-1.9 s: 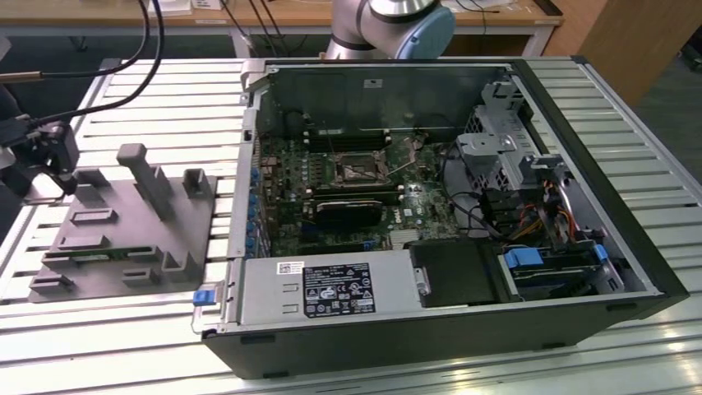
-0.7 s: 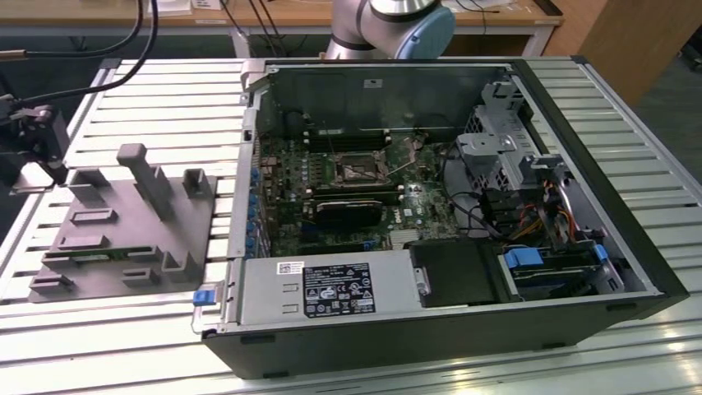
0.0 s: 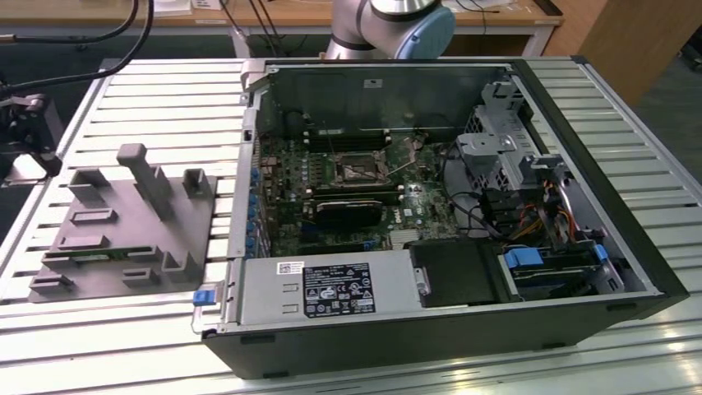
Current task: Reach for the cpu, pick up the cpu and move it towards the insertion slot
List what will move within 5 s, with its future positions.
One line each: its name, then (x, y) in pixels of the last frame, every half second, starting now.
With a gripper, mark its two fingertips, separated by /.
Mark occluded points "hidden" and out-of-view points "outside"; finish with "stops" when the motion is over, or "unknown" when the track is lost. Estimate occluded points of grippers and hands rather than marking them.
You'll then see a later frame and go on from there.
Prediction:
silver square CPU: (26, 169) (20, 163) (15, 158) (9, 153) (3, 147) (2, 141) (1, 134) (0, 129) hidden hidden hidden
black two-finger gripper: (0, 176)/(54, 171) (0, 170)/(48, 166) (0, 165)/(43, 160) (0, 159)/(37, 155) (0, 154)/(32, 149) (0, 147)/(27, 143) (0, 141)/(22, 137) (0, 135)/(16, 130) (0, 128)/(11, 123) (0, 122)/(9, 118) (0, 119)/(9, 115)

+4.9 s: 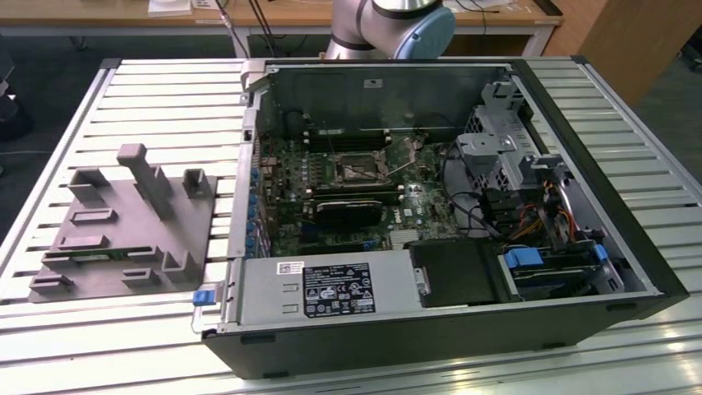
silver square CPU: hidden (0, 114) (0, 114) (0, 113) (4, 113) (11, 113) (20, 113) (34, 112) (49, 111) (64, 111) (80, 111)
black two-finger gripper: (0, 118)/(8, 115) (0, 119)/(12, 115) (0, 120)/(18, 115) (0, 120)/(25, 115) (0, 120)/(34, 115) (0, 120)/(43, 115) (0, 120)/(53, 114) (8, 118)/(67, 114) (22, 118)/(81, 113) (38, 118)/(97, 113) (55, 117)/(112, 113)

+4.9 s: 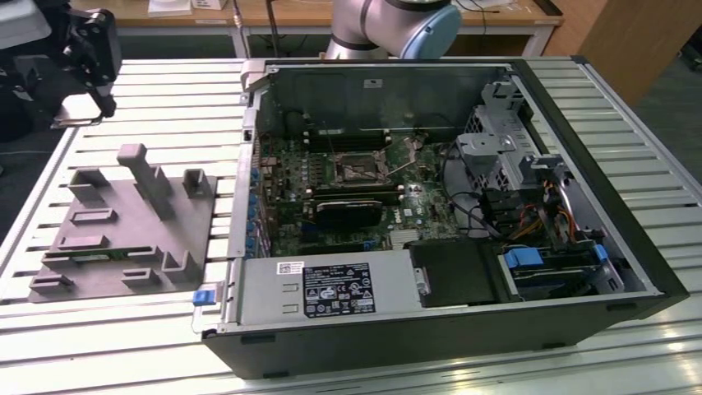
silver square CPU: (77, 111) (94, 110) (111, 109) (129, 108) (146, 107) (163, 107) (181, 106) (197, 105) (213, 105) (230, 105) (246, 104)
black two-finger gripper: (52, 117)/(109, 113) (69, 117)/(124, 112) (86, 116)/(140, 112) (104, 116)/(157, 111) (122, 115)/(174, 111) (139, 114)/(191, 110) (156, 113)/(207, 110) (173, 113)/(224, 109) (190, 112)/(239, 109) (206, 111)/(255, 108) (223, 111)/(271, 108)

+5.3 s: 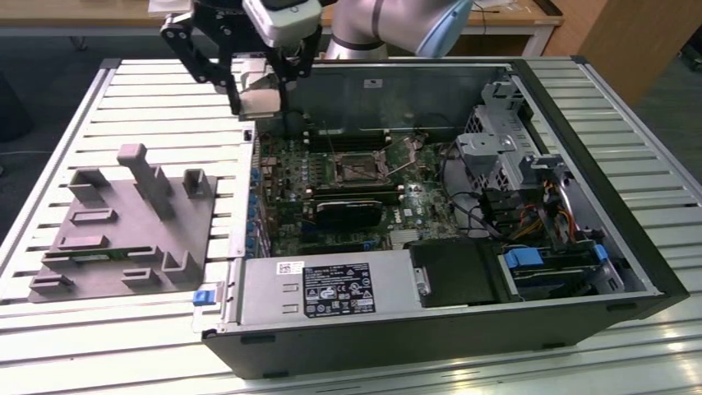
silver square CPU: (259, 103) (275, 102) (293, 102) (310, 102) (325, 101) (337, 98) (347, 95) (354, 92) (360, 88) (367, 85) (371, 83)
black two-finger gripper: (236, 111)/(284, 106) (252, 110)/(300, 106) (270, 109)/(317, 105) (287, 109)/(336, 105) (302, 108)/(350, 104) (315, 105)/(362, 101) (325, 102)/(371, 99) (333, 98)/(377, 95) (340, 95)/(384, 92) (347, 91)/(390, 89) (351, 90)/(393, 87)

